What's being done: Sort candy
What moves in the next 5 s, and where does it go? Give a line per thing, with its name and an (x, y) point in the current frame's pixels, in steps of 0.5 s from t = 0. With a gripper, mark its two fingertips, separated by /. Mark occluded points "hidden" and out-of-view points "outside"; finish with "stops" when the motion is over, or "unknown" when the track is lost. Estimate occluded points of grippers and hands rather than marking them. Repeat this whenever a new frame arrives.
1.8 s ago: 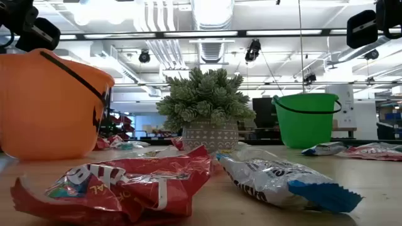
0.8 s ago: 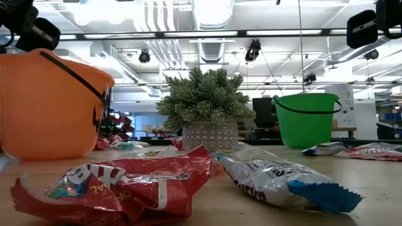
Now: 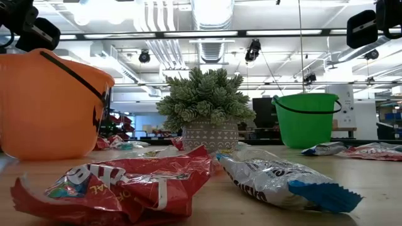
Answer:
robot's left gripper: outside outside outside outside outside outside outside outside (75, 3)/outside (75, 2)/outside outside
robot's right gripper: outside outside outside (354, 1)/(344, 10) (326, 24)/(322, 31) stops

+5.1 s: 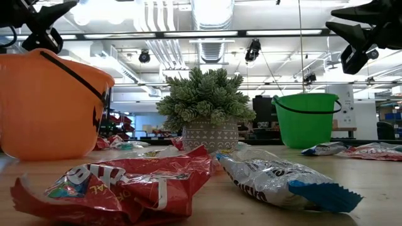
robot's left gripper: (75, 1)/outside (83, 9)/outside outside outside outside outside outside outside outside stops
robot's right gripper: (326, 24)/(322, 32) (326, 25)/(322, 33) (325, 25)/(321, 33) (324, 22)/(320, 30) (318, 32)/(316, 38) (308, 10)/(307, 16) outside (280, 1)/(281, 4) (274, 4)/(276, 7) (278, 9)/(278, 13) (274, 5)/(274, 10)

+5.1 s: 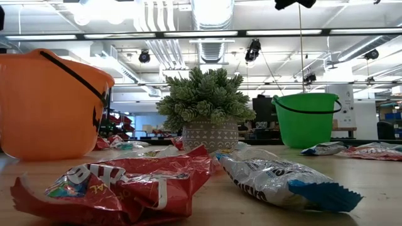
robot's right gripper: (276, 2)/(276, 7) (277, 1)/(277, 7) (276, 2)/(275, 7) (270, 7)/(270, 12) outside outside outside outside outside (304, 3)/(300, 11) outside

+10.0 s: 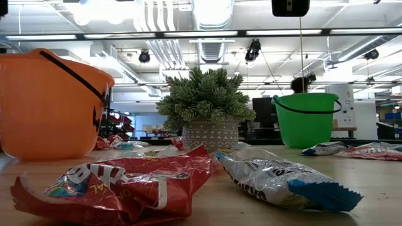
robot's right gripper: outside outside outside outside outside outside outside outside outside/(238, 4) outside/(230, 2) outside/(228, 4)

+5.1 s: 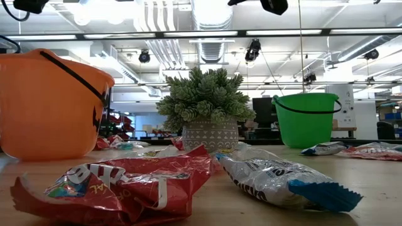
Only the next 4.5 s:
robot's right gripper: outside/(227, 4) outside/(228, 6) outside/(233, 17) outside/(232, 16) (225, 5)/(226, 6) (224, 3)/(227, 9) (222, 5)/(227, 12) (219, 2)/(223, 9) (217, 1)/(217, 2) outside

